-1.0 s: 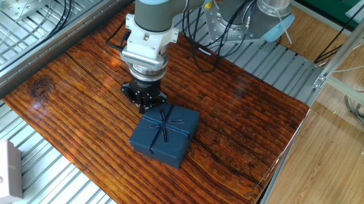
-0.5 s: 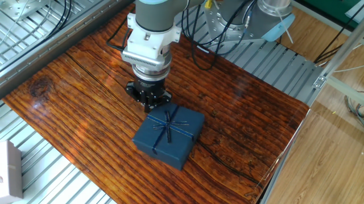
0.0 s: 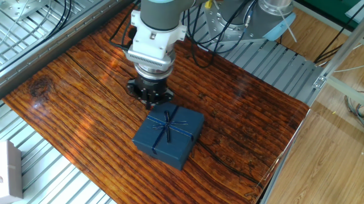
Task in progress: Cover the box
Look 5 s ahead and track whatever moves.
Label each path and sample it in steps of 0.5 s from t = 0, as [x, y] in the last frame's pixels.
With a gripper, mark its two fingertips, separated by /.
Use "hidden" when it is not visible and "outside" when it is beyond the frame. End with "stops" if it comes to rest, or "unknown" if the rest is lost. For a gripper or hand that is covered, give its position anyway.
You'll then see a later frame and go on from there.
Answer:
gripper: [150, 107]/[149, 107] [169, 110]/[168, 110] [181, 115]/[181, 115] [188, 120]/[188, 120] [190, 122]/[189, 122] [191, 122]/[191, 122] [192, 126]/[192, 126] [192, 129]/[192, 129] [189, 132]/[189, 132] [188, 135]/[187, 135] [186, 130]/[186, 130]

